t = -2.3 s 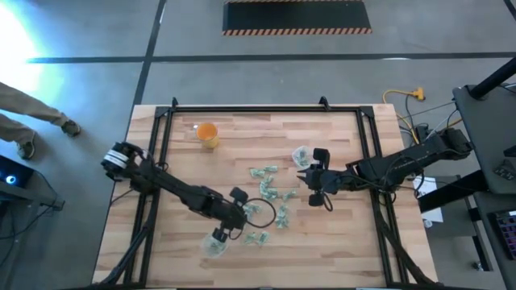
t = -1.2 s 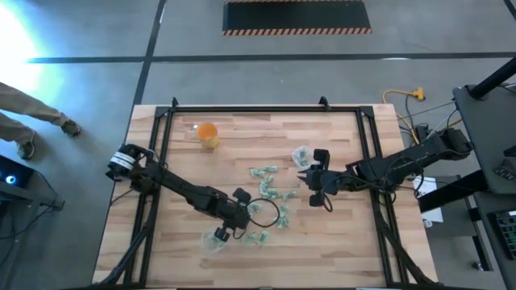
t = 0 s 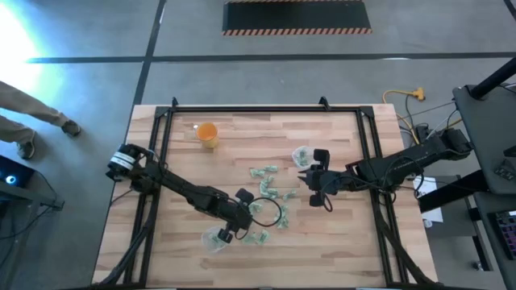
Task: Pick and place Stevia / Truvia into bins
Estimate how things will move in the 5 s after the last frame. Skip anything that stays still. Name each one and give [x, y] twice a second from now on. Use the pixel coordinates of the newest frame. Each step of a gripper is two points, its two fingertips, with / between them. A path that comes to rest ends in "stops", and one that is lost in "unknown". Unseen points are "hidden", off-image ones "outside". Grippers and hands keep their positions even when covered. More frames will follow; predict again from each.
robot's left gripper: [250, 218]/[247, 224] [252, 220]/[249, 226] [253, 221]/[249, 226] [252, 209]/[251, 216] [253, 206]/[252, 212] [254, 210]/[253, 218] [255, 211]/[254, 218] [256, 211]/[256, 212] [239, 221]/[239, 222] [222, 232]/[222, 232] [220, 232]/[220, 235]

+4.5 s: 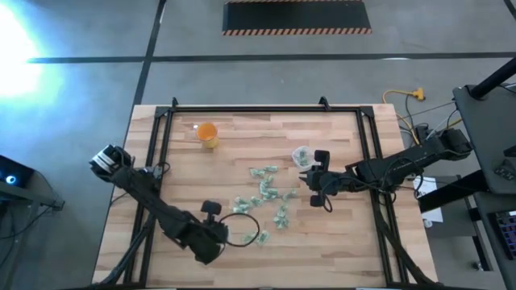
robot's left gripper: [222, 232]/[222, 232] [220, 232]/[220, 235] [222, 230]/[220, 238] [227, 245]/[222, 252] [229, 213]/[226, 221] [228, 207]/[227, 214] stops
robot's right gripper: [300, 176]/[300, 174] [300, 176]/[300, 174] [297, 184]/[297, 182] [294, 200]/[293, 197] [293, 207]/[292, 205] [285, 211]/[284, 209] [286, 211]/[285, 208] [289, 200]/[289, 197] [290, 197]/[289, 194] [290, 198]/[289, 192] [288, 196]/[287, 190]

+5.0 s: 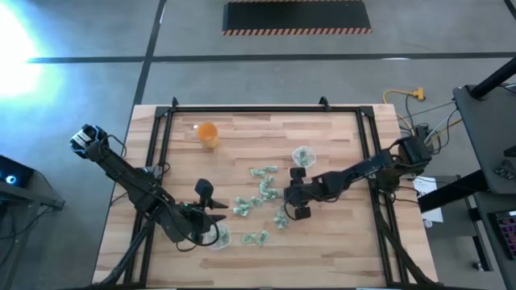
robot's left gripper: [228, 207]/[226, 214] [228, 207]/[226, 214] [228, 207]/[226, 214] [228, 207]/[226, 214] [229, 205]/[227, 212] [229, 204]/[228, 211] [229, 204]/[228, 211] [230, 196]/[229, 204] [239, 184]/[239, 192] [253, 169]/[252, 177] [259, 164]/[258, 171]
robot's right gripper: [288, 196]/[287, 190] [289, 195]/[288, 191] [287, 192]/[287, 192] [292, 178]/[292, 178] [305, 157]/[305, 157] [304, 155]/[304, 155] [305, 157]/[306, 154] [302, 158]/[304, 154] [302, 168]/[303, 165] [308, 183]/[309, 179] [310, 187]/[310, 184]

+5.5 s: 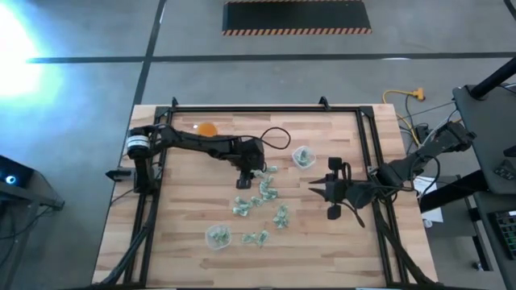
green sweetener packet: [257, 172] [258, 170] [258, 169] [259, 167] [247, 170] [233, 193] hidden hidden hidden hidden [219, 237]
robot's left gripper: [255, 169]/[254, 175] [257, 168]/[256, 174] [256, 168]/[256, 172] [255, 165]/[255, 166] [246, 169]/[246, 170] [231, 203]/[231, 204] [220, 233]/[220, 233] [219, 235]/[219, 235] [218, 231]/[216, 236] [224, 211]/[223, 217] [225, 196]/[225, 202]
robot's right gripper: [310, 187]/[310, 184] [309, 187]/[310, 184] [310, 187]/[310, 184] [310, 187]/[310, 184] [310, 188]/[310, 184] [310, 188]/[310, 184] [310, 188]/[310, 184] [310, 188]/[310, 184] [309, 191]/[309, 187] [298, 211]/[298, 207] [285, 209]/[284, 203]

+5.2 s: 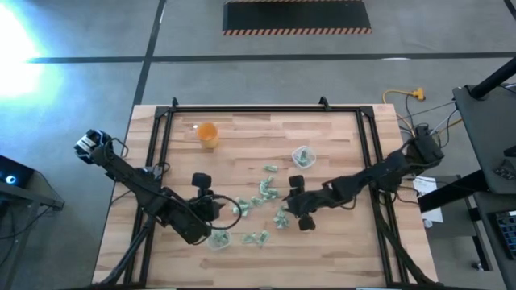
green sweetener packet: [282, 212] [282, 212] [282, 212] [282, 212] [282, 212] [282, 212] [281, 212] [281, 211] [282, 208] [292, 187] [302, 163]
robot's right gripper: [284, 208]/[282, 201] [285, 207]/[284, 200] [285, 208]/[284, 202] [284, 208]/[283, 202] [283, 209]/[283, 201] [283, 210]/[282, 202] [280, 209]/[280, 201] [282, 206]/[281, 203] [282, 203]/[282, 202] [286, 190]/[286, 189] [306, 157]/[306, 156]

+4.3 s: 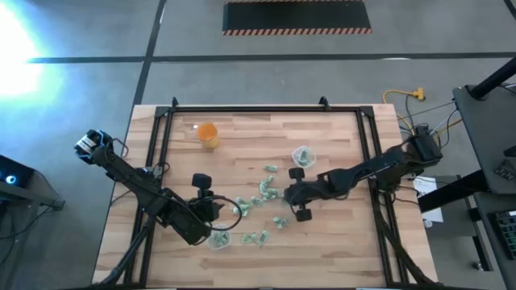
green sweetener packet: [285, 201] [301, 167] [305, 157] stops
robot's left gripper: [224, 197]/[224, 202] [224, 197]/[224, 202] [226, 198]/[226, 204] [226, 198]/[226, 203] [230, 199]/[230, 204] [242, 197]/[241, 203] [248, 197]/[247, 202] [250, 201]/[249, 206] [248, 201]/[247, 206] [247, 204]/[247, 204] [251, 199]/[251, 199]
robot's right gripper: [285, 197]/[285, 196] [301, 163]/[301, 162] [308, 153]/[309, 152] [308, 154]/[310, 150] [306, 154]/[309, 148] [306, 167]/[308, 161] [307, 170]/[309, 164] stops

